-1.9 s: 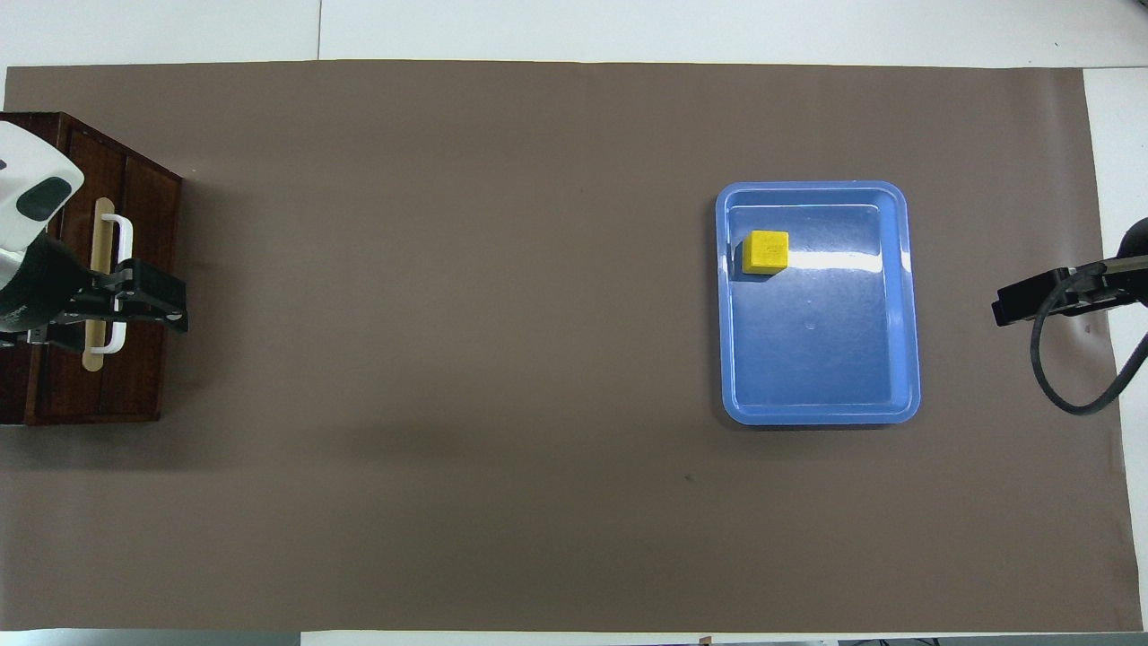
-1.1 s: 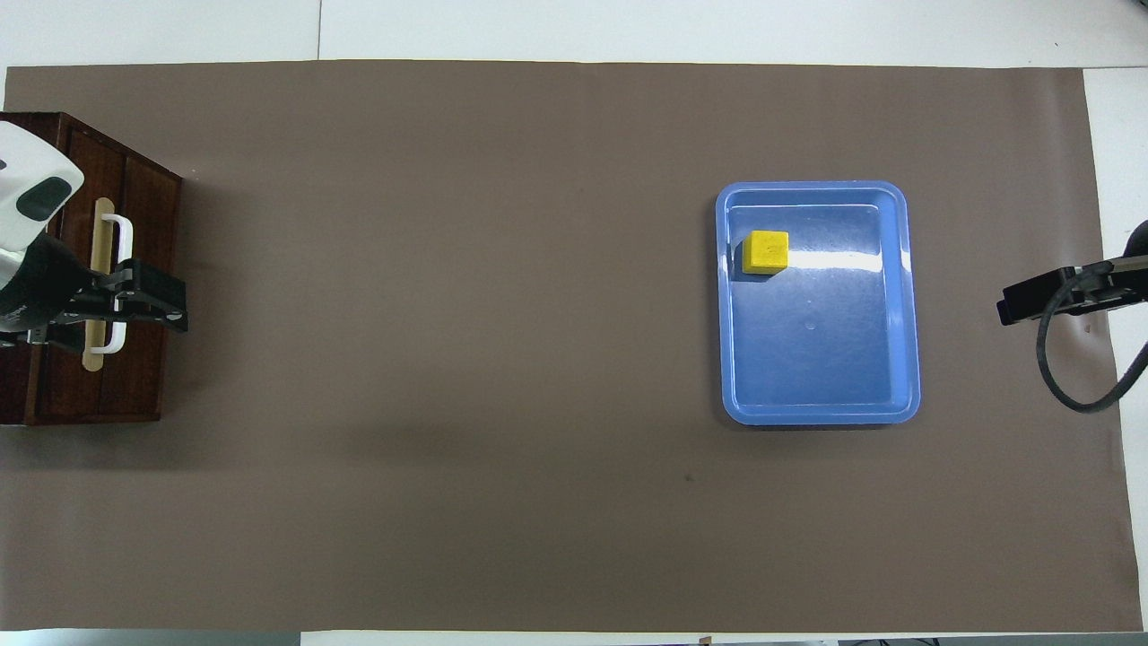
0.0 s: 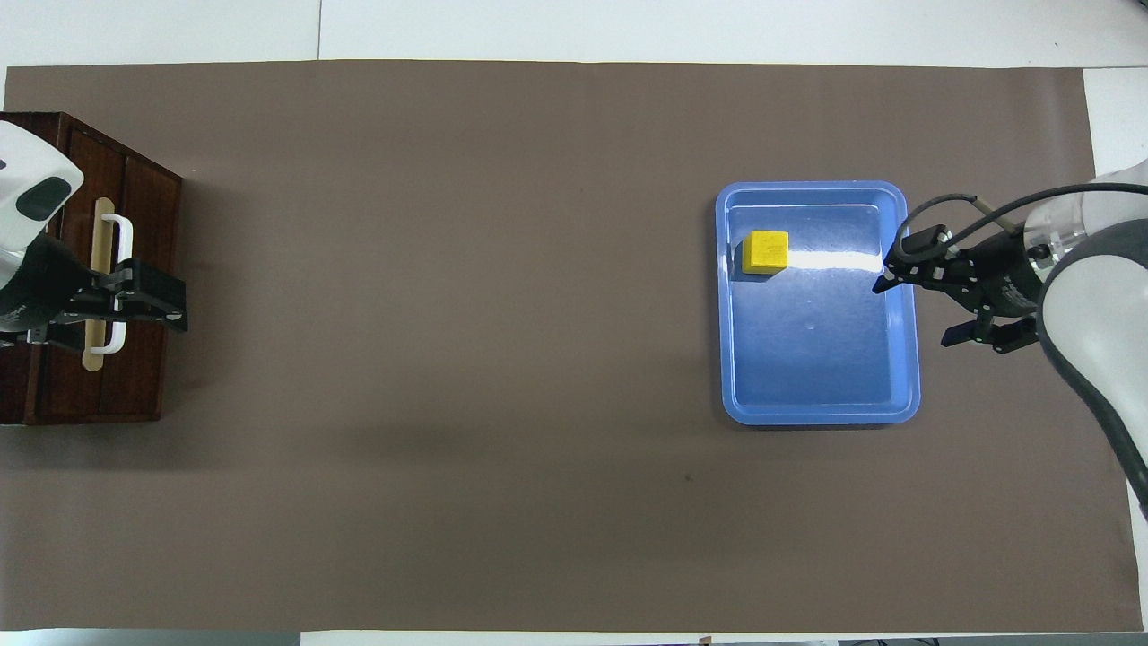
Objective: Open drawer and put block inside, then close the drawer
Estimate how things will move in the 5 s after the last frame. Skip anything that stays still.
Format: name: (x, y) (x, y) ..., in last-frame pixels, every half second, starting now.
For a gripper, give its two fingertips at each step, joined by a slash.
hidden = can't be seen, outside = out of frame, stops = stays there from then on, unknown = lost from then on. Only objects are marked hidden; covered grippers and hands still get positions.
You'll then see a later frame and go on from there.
yellow block: (766, 251) (766, 251) (766, 251) (766, 251) (766, 251) (766, 251) (766, 251) (766, 249) (758, 242) (718, 206) (630, 218)
wooden drawer with white handle: (21, 275) (21, 275) (21, 275) (21, 275) (34, 275) (115, 275) (129, 276) stops
robot's left gripper: (178, 320)/(81, 339) (186, 273)/(91, 288) (193, 256)/(103, 256) (178, 254)/(94, 240) (202, 271)/(124, 256) (307, 269)/(233, 256) (294, 262)/(216, 251) (306, 231)/(222, 258) (396, 236)/(348, 306) (407, 224)/(397, 303) (492, 211)/(484, 290)
robot's right gripper: (939, 334)/(876, 285) (863, 314)/(830, 248) (827, 291)/(812, 225) (800, 278)/(791, 213) (788, 267)/(786, 203) (774, 274)/(772, 211) (775, 277)/(774, 216) (765, 268)/(764, 227) (760, 263)/(759, 227) (734, 225)/(732, 185) (624, 237)/(619, 195)

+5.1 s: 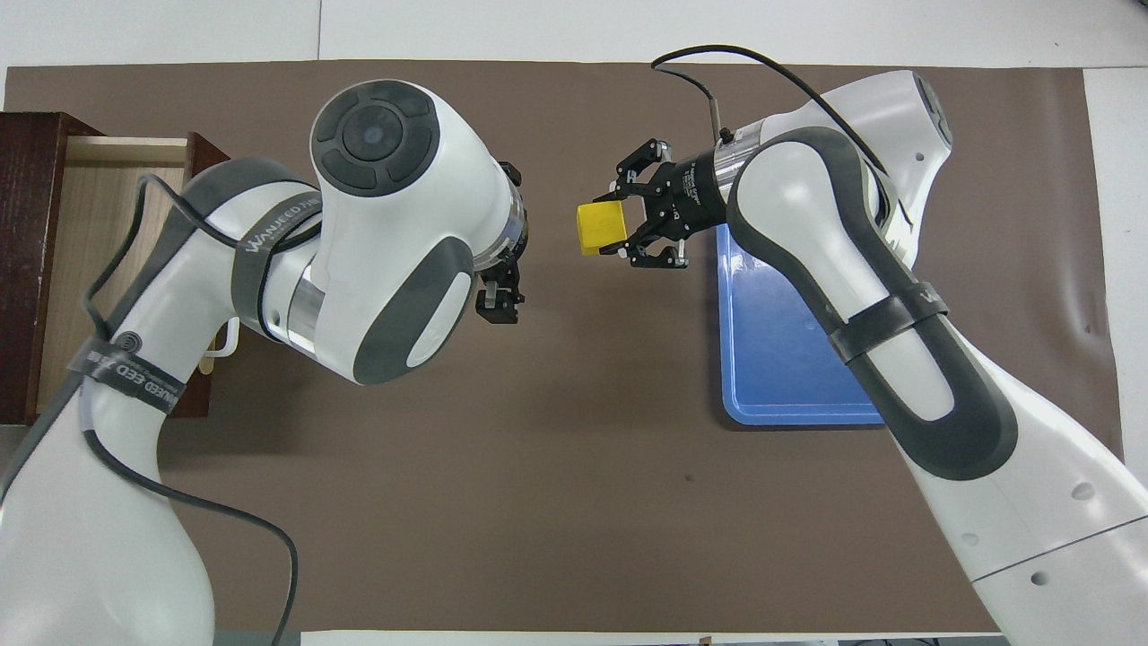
yellow block: (601, 226) (580, 240) (579, 238) (580, 235) (581, 235) (581, 235) (551, 231) (405, 219) (192, 222) (142, 262) (135, 283)
robot's left gripper: (520, 216)/(518, 294) (551, 217)/(558, 290) (549, 212)/(560, 284) (548, 203)/(562, 275) (561, 219)/(570, 261) (561, 219)/(570, 261) (548, 215)/(557, 257) (421, 198)/(424, 243) (144, 197)/(133, 246) (128, 240)/(114, 283) (124, 257)/(110, 308)
robot's right gripper: (603, 248)/(596, 206) (582, 260)/(574, 219) (582, 258)/(574, 215) (583, 256)/(575, 214) (583, 257)/(575, 215) (583, 257)/(575, 215) (588, 266)/(577, 196) (633, 249)/(621, 174) (744, 234)/(721, 152) (790, 233)/(760, 150) (912, 253)/(852, 192)

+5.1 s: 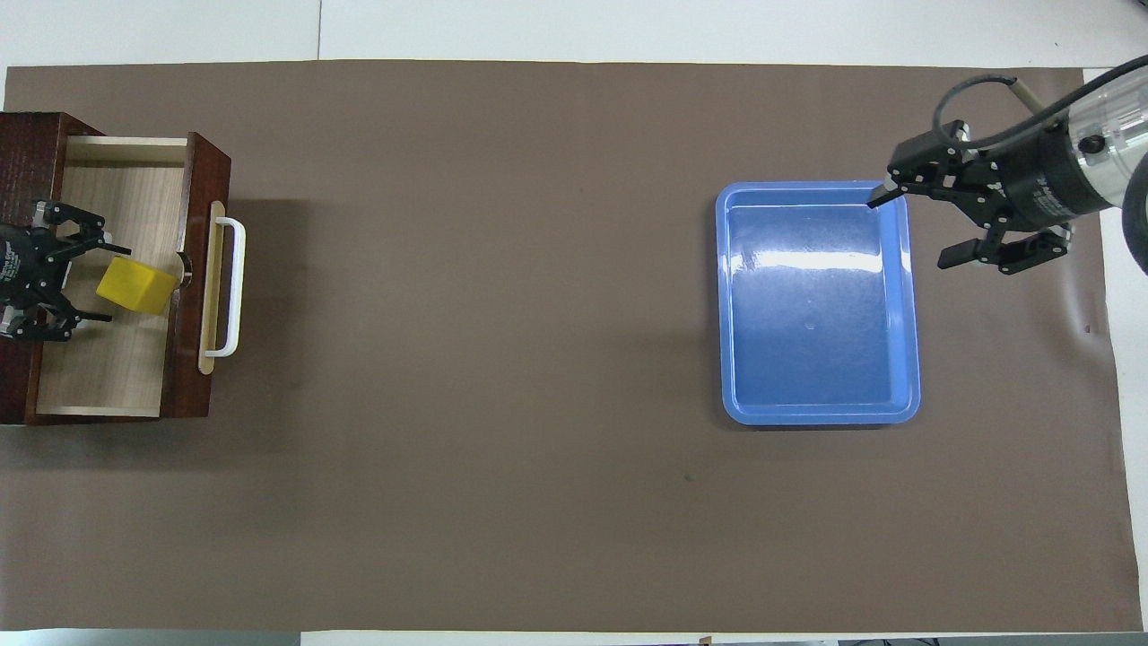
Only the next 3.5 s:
yellow block: (136, 285) (147, 289) hidden (70, 287) hidden hidden hidden hidden
wooden drawer with white handle: (129, 276) (129, 276) (129, 276) (66, 273) (21, 275) stops
robot's left gripper: (118, 251)/(102, 311) (194, 201)/(163, 279) (233, 238)/(213, 309) (137, 225)/(131, 298) (96, 231)/(84, 304) (185, 243)/(117, 303) (191, 296)/(97, 318) (199, 306)/(104, 317)
robot's right gripper: (938, 256)/(875, 201) (1069, 265)/(976, 257) (1107, 266)/(1013, 279) (1099, 307)/(1005, 313) stops

